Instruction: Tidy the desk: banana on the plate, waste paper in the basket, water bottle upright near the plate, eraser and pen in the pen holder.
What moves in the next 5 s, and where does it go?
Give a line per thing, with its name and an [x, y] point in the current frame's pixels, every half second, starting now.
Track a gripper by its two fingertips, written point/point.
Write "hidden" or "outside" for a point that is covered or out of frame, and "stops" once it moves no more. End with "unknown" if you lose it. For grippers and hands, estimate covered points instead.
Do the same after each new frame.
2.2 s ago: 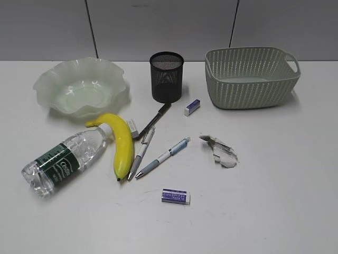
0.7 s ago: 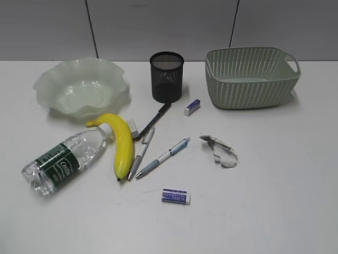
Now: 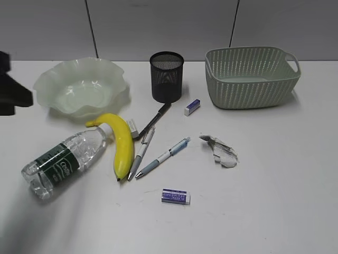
yellow banana: [119, 141] [119, 141] [119, 141] [119, 143] [122, 126] [101, 71] [83, 49] [74, 73] [70, 85] stops
robot's left gripper: [14, 107]/[30, 100] [102, 138]/[124, 133] [107, 144]/[132, 142] [115, 156]/[130, 155] [118, 137]/[134, 135] [128, 66]/[145, 63] [64, 51]/[79, 49] [67, 67]/[90, 60] [28, 43]/[53, 40] outside outside

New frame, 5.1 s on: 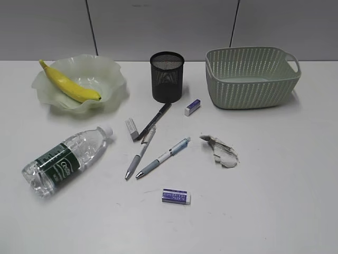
crumpled waste paper: [221, 152] [221, 152] [221, 152] [221, 152] [222, 152] [218, 129] [230, 51] [244, 71] [254, 82] [257, 84] [257, 84]
robot's right gripper: outside outside [300, 84]/[318, 76] [221, 135]/[238, 122] [215, 156]/[230, 145] [221, 137]/[223, 135] [242, 49]/[244, 48] [264, 54]/[270, 52] [267, 69]/[288, 63] [314, 56]/outside outside

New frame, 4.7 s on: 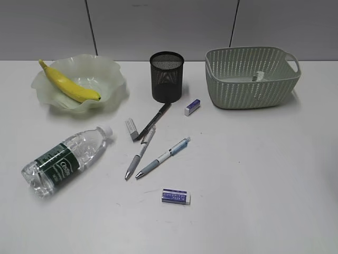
water bottle with green label: [66, 160] [66, 160] [66, 160] [66, 160] [66, 160] [66, 160] [67, 161] [77, 138] [65, 126] [64, 123] [75, 115]
robot's left gripper: outside outside outside outside [66, 122]/[88, 131] [71, 136]/[92, 149] [76, 144]/[94, 155] [77, 128]/[97, 137] [49, 114]/[73, 123] [51, 114]/[76, 121] [66, 115]/[89, 122]

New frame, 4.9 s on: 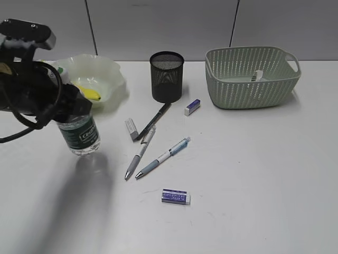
water bottle with green label: [74, 113] [76, 120] [77, 127] [79, 133] stops
robot's left gripper: [64, 102]/[87, 109] [69, 118]/[92, 125] [55, 100]/[84, 108] outside outside stops
robot's right gripper: outside outside outside outside outside outside outside [269, 98]/[293, 101] [162, 117]/[185, 126] [165, 130]/[183, 142] [162, 143]/[179, 153]

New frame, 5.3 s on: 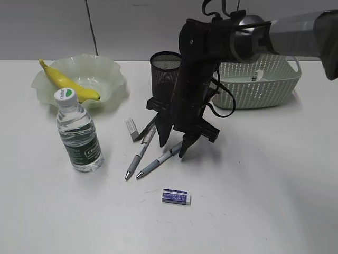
blue and white pen: [163, 158] [163, 157] [161, 92] [163, 37] [165, 20] [166, 56] [164, 64] [163, 69] stops
robot's right gripper: [163, 144]/[180, 154] [164, 153]/[169, 157] [164, 95]/[169, 97] [178, 13]/[183, 13] [163, 11]/[167, 10] [161, 40]/[165, 39] [159, 43]/[182, 40] outside outside outside outside

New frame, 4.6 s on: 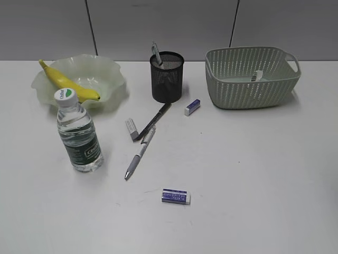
grey and white pen: [140, 152] [140, 152] [140, 152] [140, 152] [140, 152] [140, 152] [140, 152] [139, 152] [160, 107] [165, 84] [166, 67]
robot's left gripper: outside outside outside [93, 53]/[115, 59] [145, 76]/[165, 81] [137, 126]/[155, 135] [133, 146]/[151, 153] [136, 150]/[140, 151] [159, 108]/[163, 109] [185, 18]/[189, 18] [172, 27]/[176, 27]

